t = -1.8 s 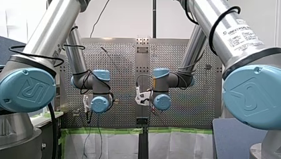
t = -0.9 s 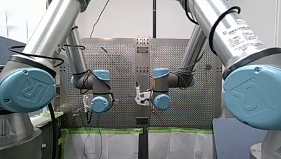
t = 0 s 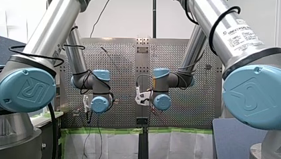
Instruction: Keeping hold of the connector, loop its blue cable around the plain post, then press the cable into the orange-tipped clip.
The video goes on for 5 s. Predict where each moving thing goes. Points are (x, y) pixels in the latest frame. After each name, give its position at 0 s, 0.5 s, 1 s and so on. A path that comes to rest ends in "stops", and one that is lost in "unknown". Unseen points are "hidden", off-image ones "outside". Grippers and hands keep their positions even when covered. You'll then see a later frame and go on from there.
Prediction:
blue cable with connector: (98, 127) (98, 127) (98, 127) (98, 127) (98, 127) (93, 130) (89, 135) (97, 129) (101, 123) (102, 116) (103, 105)
robot's left gripper: (110, 97) (110, 97) (110, 97) (110, 97) (110, 97) (103, 107) (102, 111) (110, 98) (111, 87) (112, 72) (108, 55)
robot's right gripper: (151, 94) (151, 94) (151, 94) (151, 94) (151, 94) (150, 99) (151, 115) (145, 109) (144, 91) (141, 71) (140, 50)

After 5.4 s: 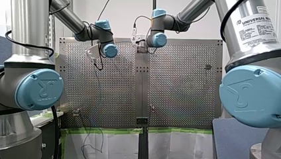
blue cable with connector: (99, 97) (91, 89) (87, 86) (86, 87) (88, 89) (91, 91) (94, 93) (97, 97) (100, 100) stops
robot's left gripper: (101, 43) (97, 25) (93, 25) (90, 40) (88, 45) (93, 47) (96, 50) (96, 55) (97, 65) stops
robot's right gripper: (141, 42) (139, 37) (138, 37) (137, 40) (135, 42) (135, 44) (137, 45) (136, 52) (133, 64) (134, 81) (137, 104)

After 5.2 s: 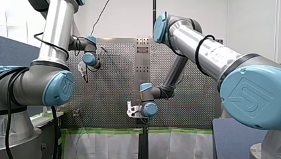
blue cable with connector: (101, 100) (101, 97) (102, 94) (105, 86) (108, 81) (108, 79) (109, 78) (110, 76) (112, 74) stops
robot's right gripper: (140, 113) (143, 116) (148, 120) (157, 130) (163, 130) (165, 134) (166, 124) (168, 119) (174, 108) (172, 107) (172, 112)

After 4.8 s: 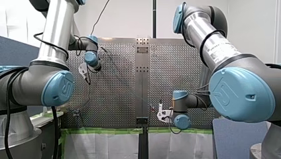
robot's left gripper: (98, 68) (95, 69) (86, 66) (93, 66) (95, 63) (94, 63) (94, 59) (90, 40) (95, 31) (102, 33) (99, 39)

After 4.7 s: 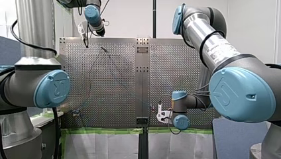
robot's left gripper: (101, 33) (99, 43) (97, 46) (95, 47) (94, 47) (102, 46) (115, 50) (118, 54) (115, 62) (110, 59) (110, 67)

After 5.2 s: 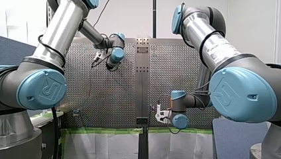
robot's left gripper: (110, 66) (110, 73) (113, 81) (119, 87) (123, 89) (128, 96) (135, 106) (142, 115) (148, 115) (150, 114) (148, 116)

